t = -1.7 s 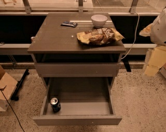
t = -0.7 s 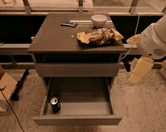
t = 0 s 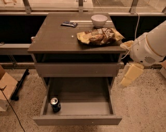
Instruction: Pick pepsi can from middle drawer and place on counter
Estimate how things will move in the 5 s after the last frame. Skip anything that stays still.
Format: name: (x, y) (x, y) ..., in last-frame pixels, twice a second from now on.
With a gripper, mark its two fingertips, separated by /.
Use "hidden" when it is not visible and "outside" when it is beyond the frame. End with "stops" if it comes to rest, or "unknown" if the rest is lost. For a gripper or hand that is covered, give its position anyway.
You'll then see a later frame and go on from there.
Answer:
robot gripper: (121, 87)/(121, 46) (113, 87)/(116, 48) (105, 89)/(109, 53) (98, 92)/(102, 58) (90, 95)/(95, 64) (87, 96)/(92, 66) (80, 100)/(86, 71) (73, 102)/(82, 75) (71, 103)/(80, 77) (66, 104)/(74, 80) (62, 107)/(69, 84)

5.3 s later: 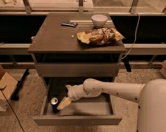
dark blue pepsi can: (56, 105) (56, 105) (56, 105) (56, 105) (56, 103) (56, 101) (57, 99) (58, 100) (59, 95) (59, 87) (58, 79)
robot gripper: (59, 108)/(66, 86) (55, 110)/(62, 89) (52, 111)/(59, 91) (51, 110)/(56, 94) (51, 107)/(56, 94) (52, 105)/(56, 93) (52, 102)/(56, 92) (54, 103)/(58, 93) (54, 99)/(57, 87) (54, 92)/(56, 79) (54, 85)/(56, 71)

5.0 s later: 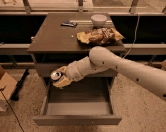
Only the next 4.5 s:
dark blue pepsi can: (58, 79) (53, 65) (51, 60) (53, 57) (57, 51) (63, 44) (68, 37) (68, 35) (68, 36) (67, 36)
robot gripper: (54, 85)/(56, 71) (47, 71)/(49, 55) (46, 65)/(48, 49) (47, 62)/(50, 47) (51, 55)/(55, 40) (58, 47)/(63, 34) (62, 39)/(69, 27) (62, 36)/(70, 25) (62, 38)/(69, 26) (61, 38)/(68, 27)

